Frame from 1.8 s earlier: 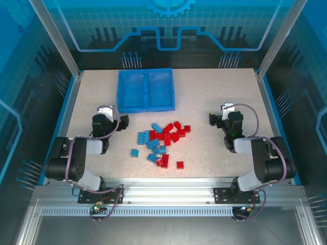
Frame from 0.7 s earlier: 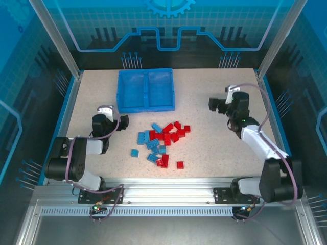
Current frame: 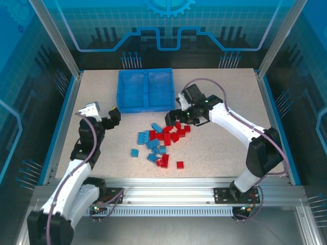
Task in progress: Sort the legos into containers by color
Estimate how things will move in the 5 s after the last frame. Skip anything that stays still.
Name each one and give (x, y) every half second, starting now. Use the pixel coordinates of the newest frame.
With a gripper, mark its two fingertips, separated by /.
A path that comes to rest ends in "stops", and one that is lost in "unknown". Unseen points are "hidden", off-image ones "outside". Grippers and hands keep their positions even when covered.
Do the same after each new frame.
small blue lego brick: (134, 153) (134, 153) (134, 153) (135, 153) (135, 153) hidden hidden (133, 101) (126, 106) hidden hidden
robot's left gripper: (96, 113)/(114, 108) (123, 142)/(140, 136) (128, 154)/(144, 150) (131, 153)/(140, 151) (132, 152)/(137, 151) (130, 119)/(134, 116) (130, 90)/(135, 88) (129, 89)/(136, 86) (136, 89)/(147, 90) (137, 116)/(152, 121) (139, 112)/(155, 119)
robot's right gripper: (168, 123)/(184, 121) (168, 127)/(185, 126) (172, 128)/(189, 126) (173, 128)/(190, 127) (167, 129)/(183, 127) (168, 126)/(184, 124) (171, 122)/(187, 121) (175, 122)/(192, 121) (181, 127)/(198, 126) (184, 127)/(196, 128) (185, 127)/(192, 127)

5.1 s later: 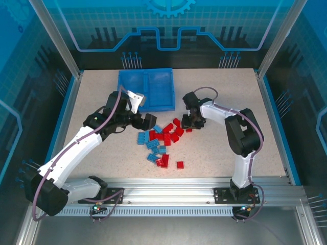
small red lego brick: (189, 129) (178, 118) (168, 107) (158, 101) (155, 105) (155, 105) hidden hidden (155, 105) stops
long blue lego brick: (157, 128) (157, 128) (157, 128) (157, 128) (157, 128) (157, 128) (157, 128) (157, 128) (155, 124) (143, 103) (134, 95)
robot's left gripper: (139, 112)/(155, 119) (139, 115)/(155, 121) (134, 115)/(151, 116) (124, 127)/(139, 118) (130, 133)/(142, 125) (150, 126)/(159, 120) (152, 129)/(159, 125) (154, 129)/(157, 127) (152, 122)/(156, 121) (136, 86)/(139, 85) (132, 95)/(135, 94)
robot's right gripper: (185, 127)/(192, 128) (185, 120)/(190, 121) (161, 89)/(166, 88) (156, 95)/(163, 93) (161, 95)/(171, 93) (174, 120)/(188, 117) (176, 121)/(190, 119) (179, 122)/(194, 120) (180, 122)/(195, 120) (180, 120)/(195, 118) (183, 119)/(199, 117)

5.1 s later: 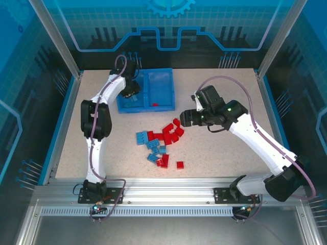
long blue lego brick: (133, 96) (141, 98) hidden hidden hidden hidden (141, 98) stops
red lego brick: (177, 122) (177, 122) (177, 122) (177, 122) (177, 124) (177, 123) hidden (162, 101) stops
robot's left gripper: (130, 96)/(134, 94) (129, 92)/(135, 89) (146, 103)/(154, 103) (142, 112)/(154, 116) (142, 113)/(155, 118) (139, 113)/(155, 118) (135, 111)/(152, 114) (132, 115)/(149, 118) (132, 121)/(148, 120) (131, 143)/(141, 138) (132, 143)/(142, 138)
robot's right gripper: (184, 120)/(199, 118) (184, 121)/(199, 119) (179, 125)/(191, 123) (176, 124)/(184, 121) (174, 124)/(179, 122) (175, 118)/(179, 116) (161, 91)/(165, 90) (158, 100)/(165, 98) (160, 91)/(169, 89) (173, 118)/(185, 116) (173, 119)/(185, 117)

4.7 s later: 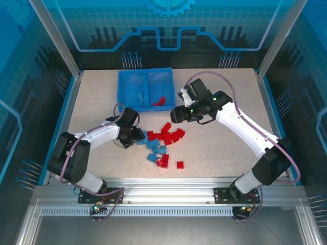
long blue lego brick: (139, 138) (136, 139) (133, 139) (131, 139) hidden (134, 99) (134, 101) hidden hidden hidden hidden
robot's left gripper: (132, 144)/(141, 139) (131, 142)/(140, 138) (125, 143)/(137, 137) (128, 141)/(134, 139) (130, 121)/(135, 119) (131, 95)/(136, 94) (130, 99)/(137, 97) (130, 90)/(138, 88) (133, 115)/(147, 119) (134, 116)/(149, 122) (134, 117)/(150, 123)
robot's right gripper: (173, 119)/(185, 117) (173, 119)/(185, 117) (173, 118)/(185, 116) (172, 118)/(184, 117) (163, 123)/(174, 121) (164, 120)/(176, 118) (168, 119)/(181, 117) (169, 124)/(182, 123) (166, 126)/(176, 127) (162, 127)/(170, 127) (161, 126)/(171, 127)

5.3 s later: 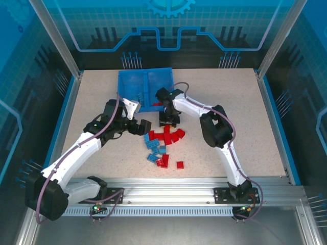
long red lego brick: (167, 127) (166, 107) hidden hidden (153, 95) stops
long blue lego brick: (146, 136) (146, 136) (146, 136) (146, 136) (146, 136) (146, 136) (146, 136) hidden hidden hidden (126, 85)
robot's left gripper: (134, 118)/(150, 124) (134, 119)/(149, 125) (131, 118)/(147, 122) (128, 125)/(143, 122) (132, 136)/(144, 128) (139, 140)/(150, 134) (139, 142)/(148, 138) (136, 143)/(140, 142) (129, 106)/(133, 104) (133, 88)/(136, 87) (129, 84)/(136, 81)
robot's right gripper: (163, 127)/(169, 128) (164, 111)/(169, 111) (156, 90)/(161, 89) (153, 94)/(161, 92) (158, 89)/(168, 88) (167, 120)/(179, 117) (166, 119)/(179, 116) (164, 120)/(176, 117) (161, 121)/(172, 117) (163, 119)/(174, 115) (165, 119)/(177, 115)

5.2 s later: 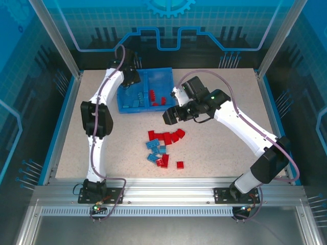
red lego brick: (180, 133) hidden hidden hidden hidden hidden hidden hidden (158, 100) stops
robot's left gripper: (129, 83)/(136, 81) (131, 83)/(140, 82) (142, 119)/(151, 125) (144, 117)/(156, 124) (143, 119)/(156, 127) (144, 118)/(156, 125) (138, 116)/(152, 120) (133, 122)/(148, 121) (146, 136)/(159, 145) (149, 142)/(156, 153) (152, 145)/(154, 149)
robot's right gripper: (165, 120)/(177, 116) (175, 130)/(188, 127) (180, 136)/(190, 131) (180, 135)/(187, 132) (179, 133)/(184, 131) (164, 96)/(169, 95) (157, 96)/(162, 96) (155, 97)/(162, 96) (166, 97)/(176, 94) (176, 118)/(188, 113) (176, 117)/(188, 113)

